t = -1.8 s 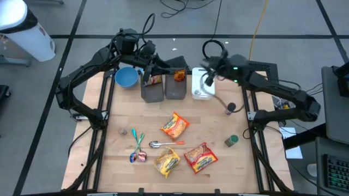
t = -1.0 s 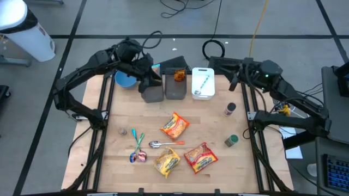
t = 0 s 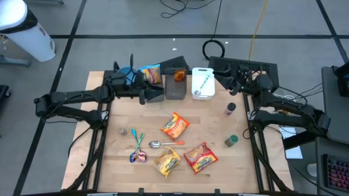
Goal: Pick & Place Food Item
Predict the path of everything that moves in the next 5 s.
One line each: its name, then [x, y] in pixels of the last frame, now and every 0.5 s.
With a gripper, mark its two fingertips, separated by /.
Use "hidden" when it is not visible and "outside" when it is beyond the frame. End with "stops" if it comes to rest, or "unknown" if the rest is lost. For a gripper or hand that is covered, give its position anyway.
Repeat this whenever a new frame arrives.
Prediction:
robot's right gripper: [214, 76]/[212, 72] [219, 87]/[220, 81] [235, 108]/[237, 102] [232, 107]/[234, 101] [234, 117]/[239, 107] [232, 111]/[238, 100] [232, 112]/[238, 100] [231, 116]/[236, 104] stops

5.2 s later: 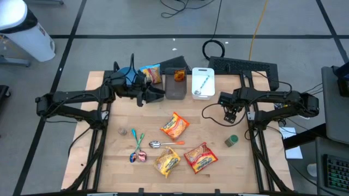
purple-labelled spice bottle with black cap: [230, 109] [230, 109] [229, 109] [228, 109] [223, 105] [215, 98] [207, 94] [199, 94] [192, 94] stops
robot's left gripper: [166, 92]/[164, 96] [166, 92]/[164, 96] [166, 92]/[164, 96] [166, 92]/[164, 96] [166, 92]/[164, 96] [165, 92]/[163, 94] [165, 89]/[164, 92] [175, 88]/[175, 93] [184, 93]/[184, 98] [185, 90]/[185, 96] [186, 90]/[186, 96]
robot's right gripper: [232, 115]/[237, 106] [231, 115]/[235, 107] [227, 114]/[232, 106] [228, 113]/[231, 107] [227, 113]/[230, 107] [218, 105]/[221, 99] [202, 96]/[204, 90] [191, 97]/[192, 90] [190, 96]/[190, 89] stops

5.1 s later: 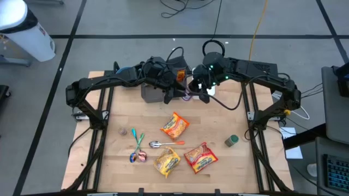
purple-labelled spice bottle with black cap: [189, 93] [194, 93] [194, 91] [193, 91] [192, 91] [190, 89] [188, 88] stops
robot's left gripper: [186, 91]/[186, 96] [189, 92]/[189, 98] [188, 91]/[189, 96] [188, 92]/[188, 98] [187, 92]/[188, 100] [189, 87]/[191, 96] stops
robot's right gripper: [187, 95]/[187, 87] [184, 92]/[184, 85] [184, 92]/[185, 85] [184, 92]/[185, 85] [184, 92]/[185, 85] [180, 87]/[180, 80] [178, 85]/[179, 78] [178, 85]/[179, 78] [178, 85]/[179, 78] [178, 84]/[179, 75] [179, 83]/[180, 74]

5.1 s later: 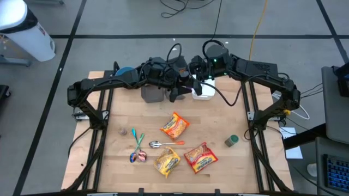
purple-labelled spice bottle with black cap: [188, 85] [187, 83] [185, 83] [181, 83] [179, 81] stops
robot's left gripper: [191, 86]/[191, 92] [190, 86]/[191, 92] [190, 87]/[191, 92] [185, 87]/[185, 93] [183, 82]/[183, 88] [183, 84]/[184, 90] [183, 84]/[184, 90] [182, 83]/[183, 88] [179, 84]/[180, 90] stops
robot's right gripper: [179, 83]/[180, 74] [180, 82]/[181, 72] [182, 76]/[183, 66] [190, 76]/[189, 68] [190, 72]/[189, 63] [189, 66]/[190, 57] [189, 69]/[190, 56] [188, 74]/[188, 61] [183, 80]/[183, 68] [178, 82]/[178, 70] [176, 83]/[177, 72]

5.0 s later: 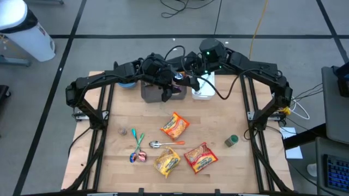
purple-labelled spice bottle with black cap: [177, 83] [178, 83] [178, 82] [178, 81] [179, 79] [180, 77] [181, 75] [181, 76] [182, 77] [181, 85] [180, 89]
robot's left gripper: [180, 85]/[181, 91] [181, 84]/[182, 90] [182, 83]/[183, 88] [182, 83]/[183, 88] [182, 82]/[183, 89] [178, 77]/[180, 84] [174, 76]/[176, 83] [171, 76]/[173, 82] [163, 67]/[166, 74] [163, 63]/[167, 71] [169, 72]/[170, 79]
robot's right gripper: [176, 83]/[177, 72] [177, 86]/[177, 75] [175, 86]/[176, 76] [175, 83]/[175, 78] [177, 80]/[177, 75] [177, 77]/[177, 72] [178, 77]/[179, 72] [179, 77]/[179, 72] [179, 79]/[179, 73] [179, 87]/[179, 81] [178, 92]/[177, 87]

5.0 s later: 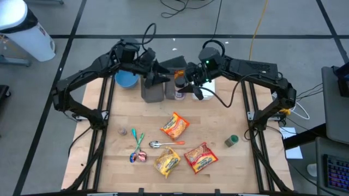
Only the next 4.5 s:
purple-labelled spice bottle with black cap: [180, 89] [177, 95] [175, 97] [174, 98] stops
robot's left gripper: [169, 72]/[170, 79] [166, 78]/[168, 86] [168, 81]/[168, 89] [167, 82]/[168, 92] [171, 88]/[172, 99] [172, 88]/[174, 99] [172, 90]/[174, 98] [172, 90]/[173, 98] [172, 89]/[173, 96] [171, 87]/[172, 94]
robot's right gripper: [178, 92]/[177, 87] [175, 99]/[174, 93] [175, 99]/[174, 94] [172, 104]/[171, 99] [170, 104]/[168, 98] [170, 105]/[169, 99] [170, 105]/[169, 99] [171, 105]/[169, 99] [171, 106]/[169, 98] [174, 99]/[173, 89]

